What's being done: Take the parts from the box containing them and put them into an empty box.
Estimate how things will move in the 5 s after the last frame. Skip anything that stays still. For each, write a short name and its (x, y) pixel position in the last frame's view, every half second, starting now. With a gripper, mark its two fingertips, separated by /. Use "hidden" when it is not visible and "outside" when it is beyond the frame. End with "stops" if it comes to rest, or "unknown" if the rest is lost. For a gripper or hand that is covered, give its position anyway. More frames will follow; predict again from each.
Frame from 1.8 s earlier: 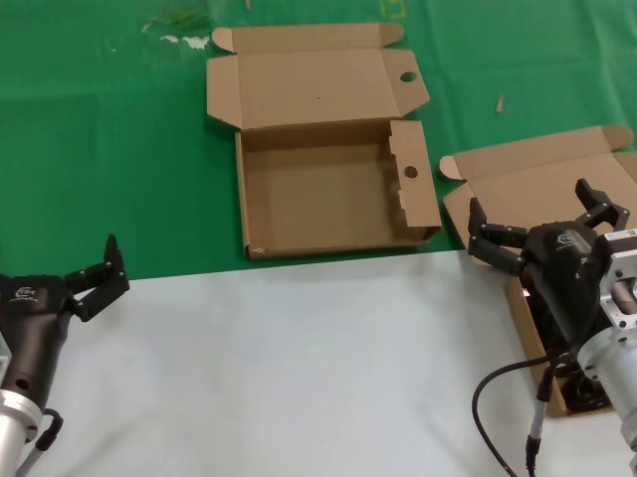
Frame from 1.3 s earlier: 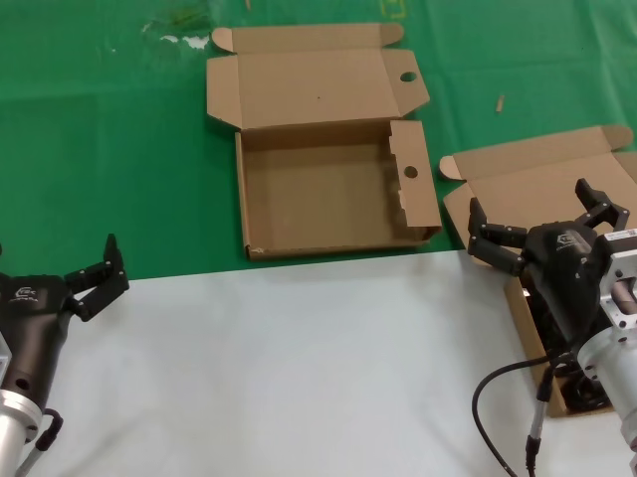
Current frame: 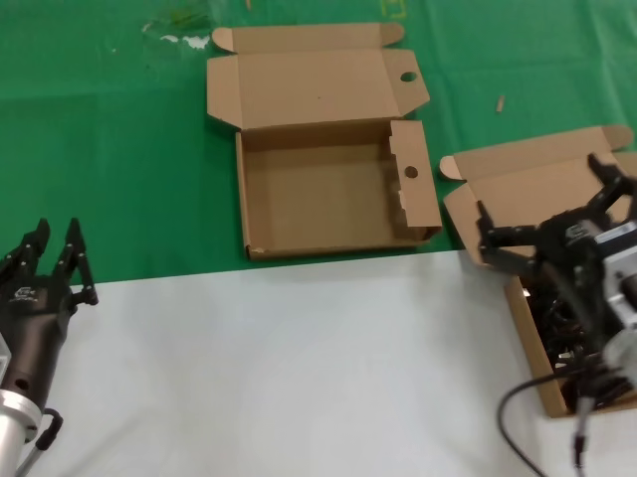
robot's right gripper: (481, 206)/(588, 161) (500, 236)/(577, 139) (519, 310)/(554, 194) (554, 367)/(569, 255) (585, 372)/(589, 263) (557, 345)/(571, 235) (579, 352)/(590, 243) (620, 371)/(615, 265) (619, 356)/(607, 255) (608, 345)/(598, 260) (597, 334)/(593, 285)

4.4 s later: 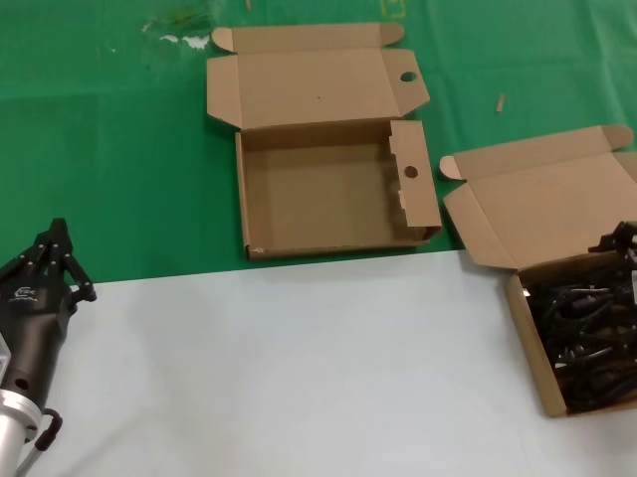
bundled black power cable: (602, 303) (598, 300) (595, 297) (557, 253) (441, 159) (340, 136) (315, 156) (303, 181) (298, 196) stops
robot's right gripper: (609, 345)/(599, 257) (600, 338)/(594, 282) (591, 314)/(589, 295) (577, 275)/(576, 259) (444, 161)/(443, 144) (342, 149)/(342, 132) (318, 159)/(317, 143) (323, 173)/(322, 143) (321, 141)/(333, 81) (335, 152)/(383, 63) (329, 160)/(389, 63)

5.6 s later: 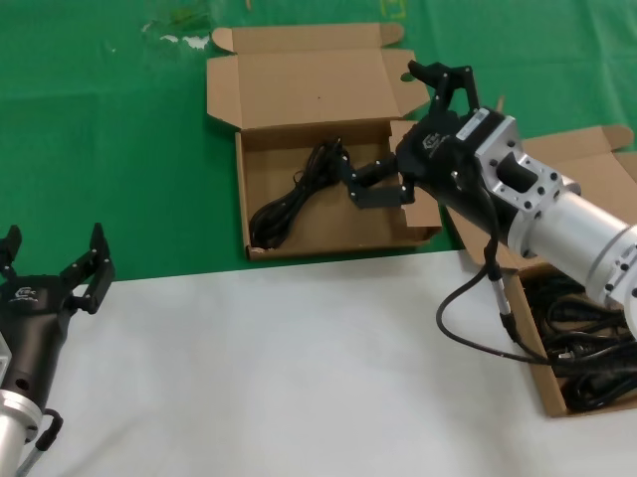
robot's left gripper: (28, 226)/(83, 225) (6, 233)/(100, 231) outside/(107, 236) stops
robot's right gripper: (331, 158)/(408, 73) (357, 157)/(447, 89) (402, 167)/(500, 121) (458, 195)/(559, 171) (473, 205)/(575, 187) stops

